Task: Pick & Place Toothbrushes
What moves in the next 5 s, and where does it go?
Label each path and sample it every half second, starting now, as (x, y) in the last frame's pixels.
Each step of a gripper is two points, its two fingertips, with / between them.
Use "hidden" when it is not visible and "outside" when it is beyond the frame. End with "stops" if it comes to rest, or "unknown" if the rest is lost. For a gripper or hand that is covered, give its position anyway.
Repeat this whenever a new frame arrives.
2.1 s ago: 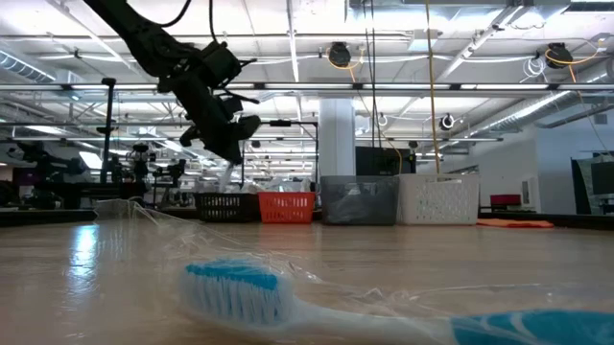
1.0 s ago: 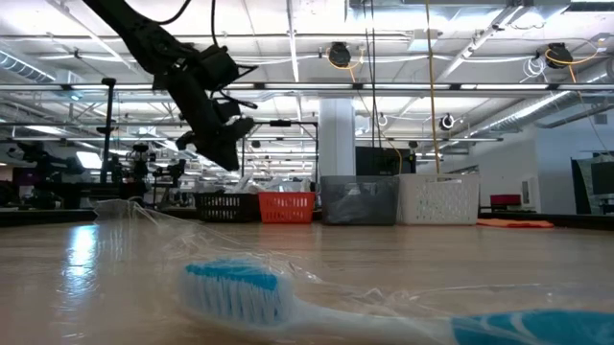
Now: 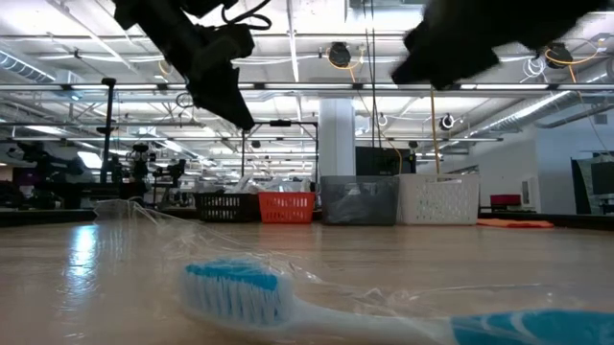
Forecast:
blue toothbrush in clear wrapper: (432, 314) (432, 314) (432, 314) (422, 317) (411, 292) (428, 173) (462, 4) (414, 2) hidden hidden hidden
robot's left gripper: (251, 129)/(253, 127) (255, 123)/(257, 121) (258, 120)/(260, 118) (258, 121)/(260, 119) (258, 121)/(260, 119) (260, 119)/(262, 117) (292, 76)/(295, 71) outside outside outside outside
robot's right gripper: (413, 48)/(396, 66) outside/(562, 162) outside outside outside (489, 124)/(487, 125) outside (395, 2)/(396, 2) outside outside outside

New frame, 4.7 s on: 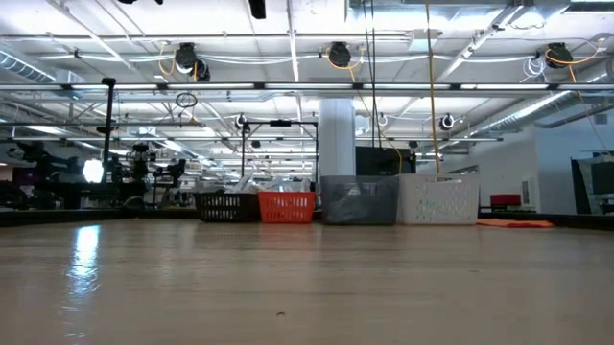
blue toothbrush in clear wrapper: hidden hidden (333, 19) (323, 55) (333, 105) (352, 135) (353, 147) (351, 171) (353, 198) stops
robot's left gripper: outside outside outside (310, 34)/(310, 34) (324, 101)/(324, 101) (349, 138)/(349, 138) (345, 151)/(345, 151) (343, 154)/(344, 153) (332, 160)/(343, 156) (296, 135)/(304, 132) (217, 98)/(220, 91)
robot's right gripper: outside outside (335, 2)/(340, 6) (355, 25)/(362, 29) (368, 41)/(372, 45) (368, 41)/(373, 45) (368, 41)/(373, 45) (368, 41)/(373, 45) (368, 41)/(373, 46) (392, 37)/(396, 42) (447, 25)/(448, 32)

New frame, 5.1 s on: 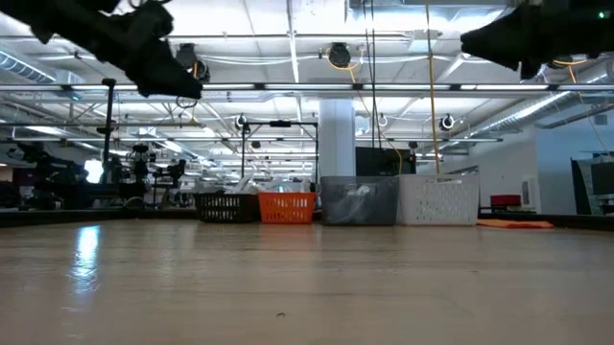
robot's left gripper: (206, 96)/(208, 90) (170, 125)/(168, 119) (165, 132)/(161, 124) (163, 128)/(157, 119) stops
robot's right gripper: (456, 31)/(457, 38) (475, 55)/(475, 62) (475, 63)/(475, 69) (475, 88)/(475, 93) (477, 86)/(476, 92) (476, 70)/(477, 78) (468, 107)/(471, 113) (485, 101)/(477, 107) stops

